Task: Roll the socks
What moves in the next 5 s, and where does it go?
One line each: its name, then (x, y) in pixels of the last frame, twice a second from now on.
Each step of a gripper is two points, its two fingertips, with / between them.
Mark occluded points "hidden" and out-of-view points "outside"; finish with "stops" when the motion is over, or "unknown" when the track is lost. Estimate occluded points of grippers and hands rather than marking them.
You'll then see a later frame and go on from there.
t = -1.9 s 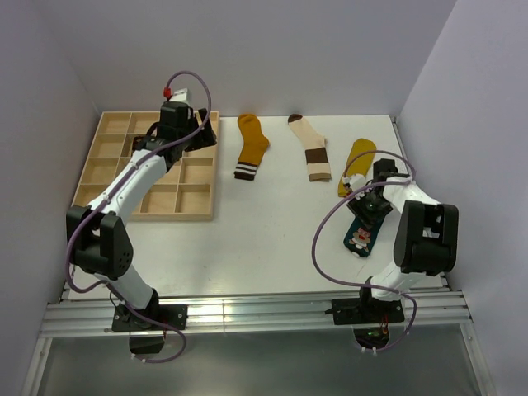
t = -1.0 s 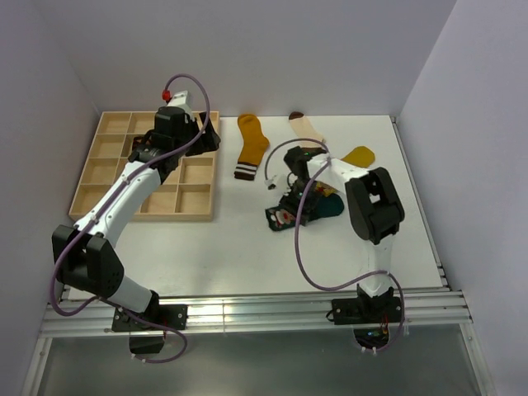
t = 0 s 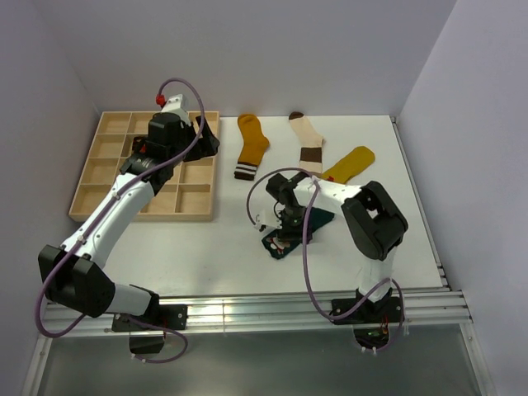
dark green bear sock: (298, 230) (289, 229) (269, 214) (262, 210) (262, 210) (262, 210) (262, 210) (262, 209) (262, 207) (264, 204) (268, 208)
robot's left gripper: (195, 146)/(217, 142) (190, 146)/(213, 141) (190, 147)/(214, 142) (192, 147)/(215, 142) (190, 140)/(213, 134) (189, 136)/(213, 130) (190, 137)/(213, 131) (191, 138)/(215, 132) (193, 140)/(216, 134) (201, 151)/(222, 147) (229, 179)/(247, 182)
robot's right gripper: (306, 244)/(303, 229) (300, 242)/(293, 228) (283, 220)/(276, 207) (279, 208)/(279, 191) (272, 245)/(274, 229) (250, 251)/(252, 235) (253, 249)/(257, 232) (257, 243)/(261, 226) (263, 248)/(266, 234) (269, 240)/(270, 238) (287, 250)/(287, 249)

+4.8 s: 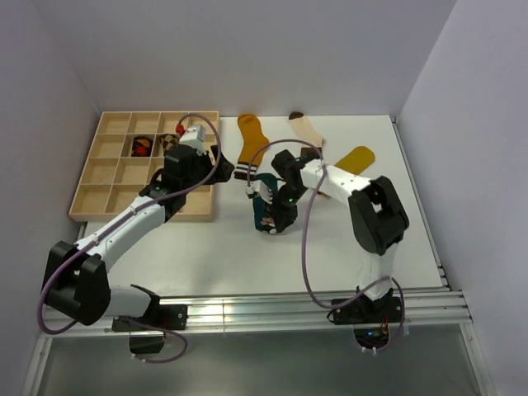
dark green bear sock: (266, 203) (272, 213) (273, 215) (273, 213) (274, 210) (274, 210) (273, 211) (269, 216) (265, 224) stops
robot's left gripper: (214, 167)/(233, 166) (251, 201)/(267, 209) (265, 228)/(279, 241) (270, 234)/(283, 246) (269, 232)/(280, 242) (271, 235)/(278, 240) (277, 237)/(277, 237) (269, 245)/(269, 245) (268, 250)/(268, 250) stops
robot's right gripper: (278, 232)/(278, 230) (288, 251)/(288, 250) (286, 248)/(286, 247) (285, 247)/(285, 246) (284, 239)/(284, 238) (285, 236)/(285, 236) (286, 238)/(288, 237) (293, 217)/(299, 210) (291, 254)/(292, 236) (281, 263)/(278, 247) (275, 251)/(273, 239)

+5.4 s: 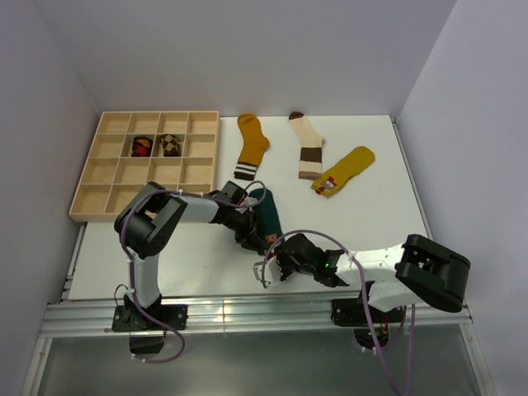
dark green bear sock: (267, 221) (284, 231) (288, 219) (292, 215) (295, 214) (295, 214) (294, 214) (289, 218) (280, 226) stops
robot's left gripper: (266, 252)/(269, 249) (263, 241)/(271, 237) (250, 228)/(256, 226) (267, 221)/(277, 225) (290, 224)/(298, 231) (287, 228)/(294, 233) (287, 233)/(292, 236) (288, 233)/(288, 233) (273, 249)/(273, 249) stops
robot's right gripper: (276, 251)/(275, 248) (286, 267)/(285, 265) (291, 246)/(291, 244) (294, 239)/(294, 239) (295, 239)/(296, 238) (296, 239)/(297, 239) (297, 238)/(298, 238) (296, 227)/(303, 223) (306, 228)/(311, 216) (289, 258)/(289, 238) (282, 253)/(281, 246)

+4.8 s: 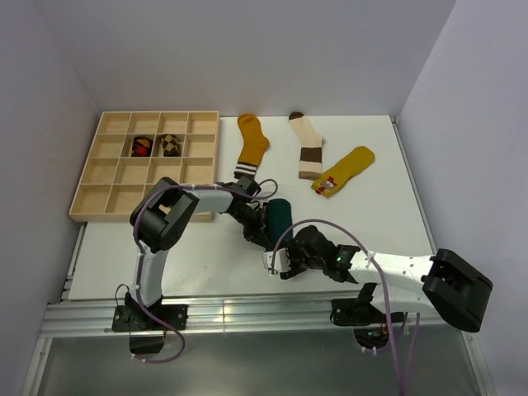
dark green bear sock: (279, 227) (278, 227) (280, 231) (283, 229) (286, 229) (287, 229) (287, 229) (286, 230) (276, 238) stops
robot's left gripper: (274, 249)/(274, 249) (268, 251)/(272, 248) (259, 238)/(265, 235) (268, 224)/(278, 230) (276, 237)/(285, 242) (284, 234)/(291, 240) (283, 239)/(287, 242) (286, 244)/(286, 244) (273, 251)/(273, 251) stops
robot's right gripper: (284, 261)/(282, 245) (281, 250)/(281, 247) (284, 248)/(284, 246) (286, 247)/(286, 247) (291, 246)/(291, 246) (291, 246)/(292, 246) (291, 246)/(292, 246) (291, 239)/(295, 235) (305, 231)/(310, 219) (289, 258)/(288, 239) (282, 260)/(280, 247)

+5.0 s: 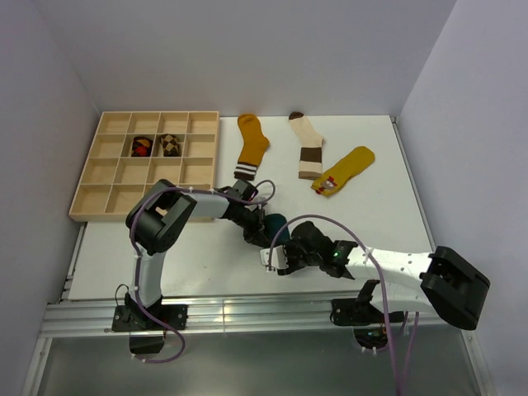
dark green bear sock: (276, 237) (278, 236) (282, 238) (284, 236) (287, 235) (290, 236) (291, 239) (290, 247) (284, 246) stops
robot's left gripper: (275, 249)/(275, 249) (271, 249)/(278, 245) (257, 233)/(265, 229) (251, 223)/(263, 226) (278, 232)/(289, 240) (283, 241)/(290, 246) (288, 245)/(288, 245) (283, 250)/(283, 250) (277, 249)/(277, 249) stops
robot's right gripper: (282, 260)/(280, 247) (280, 254)/(279, 250) (285, 252)/(285, 250) (288, 248)/(288, 247) (289, 248)/(290, 247) (292, 248)/(292, 247) (294, 247)/(297, 244) (302, 223)/(306, 214) (301, 254)/(302, 234) (289, 259)/(287, 238) (285, 254)/(284, 247)

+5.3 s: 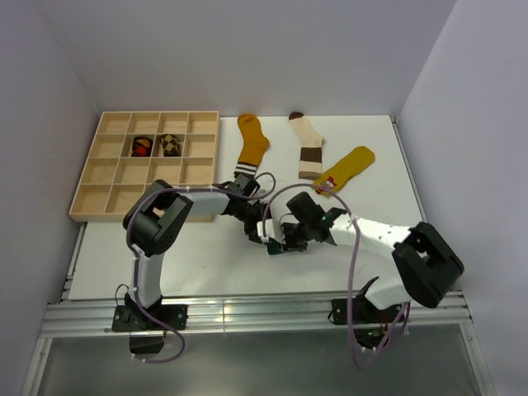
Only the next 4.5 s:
dark green bear sock: (281, 242) (284, 240) (286, 239) (287, 240) (288, 240) (290, 239) (293, 238) stops
robot's left gripper: (271, 244)/(279, 240) (251, 236)/(261, 232) (266, 230)/(279, 231) (266, 241)/(279, 237) (272, 244)/(285, 236) (264, 230)/(280, 235) (284, 235)/(294, 252) (283, 228)/(289, 246) (286, 232)/(291, 251) (286, 231)/(291, 251)
robot's right gripper: (284, 249)/(283, 243) (286, 241)/(286, 238) (287, 242)/(288, 241) (288, 242)/(290, 242) (288, 242)/(290, 242) (291, 241)/(293, 240) (292, 240)/(294, 240) stops

